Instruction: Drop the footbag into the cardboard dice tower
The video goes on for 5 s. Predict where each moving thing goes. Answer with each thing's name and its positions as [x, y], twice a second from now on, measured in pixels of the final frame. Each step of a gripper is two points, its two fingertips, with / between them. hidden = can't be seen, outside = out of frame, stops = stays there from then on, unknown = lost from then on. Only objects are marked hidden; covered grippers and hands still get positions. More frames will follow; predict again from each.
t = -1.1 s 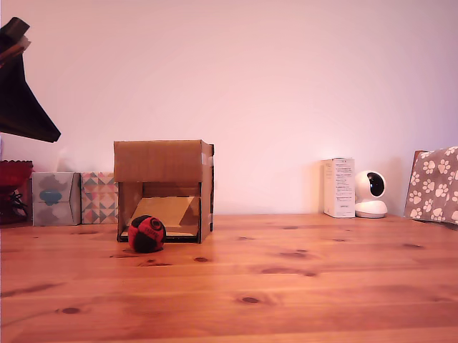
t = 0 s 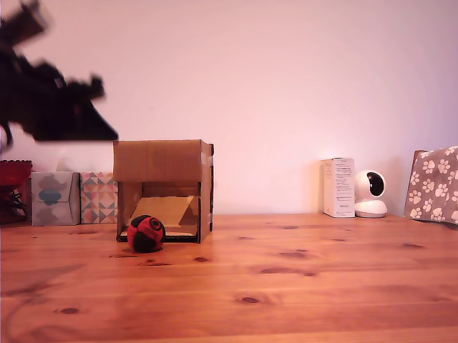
red and black footbag: [146, 234] [146, 234] [146, 234] [146, 234] [145, 234] [134, 191] [123, 122] [135, 73] [154, 67] [172, 113] [166, 151]
black robot gripper: [114, 139]/[118, 136] [120, 186]/[127, 182] [117, 191]/[150, 191] [135, 216]/[171, 216] [142, 230]/[160, 228] [135, 192]/[145, 188] [123, 123]/[133, 118] [133, 74]/[143, 68] [152, 69]/[162, 63] [168, 109]/[180, 105] [164, 108]/[178, 105]

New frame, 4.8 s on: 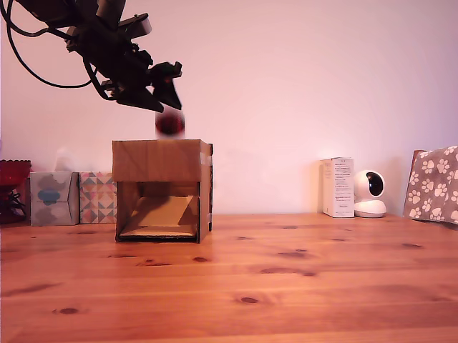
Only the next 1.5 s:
red and black footbag: [170, 122] [159, 193] [152, 236] [152, 236]
black robot gripper: [163, 111]/[181, 109] [165, 104]/[174, 101] [160, 105]/[164, 101] [151, 113]/[155, 109]

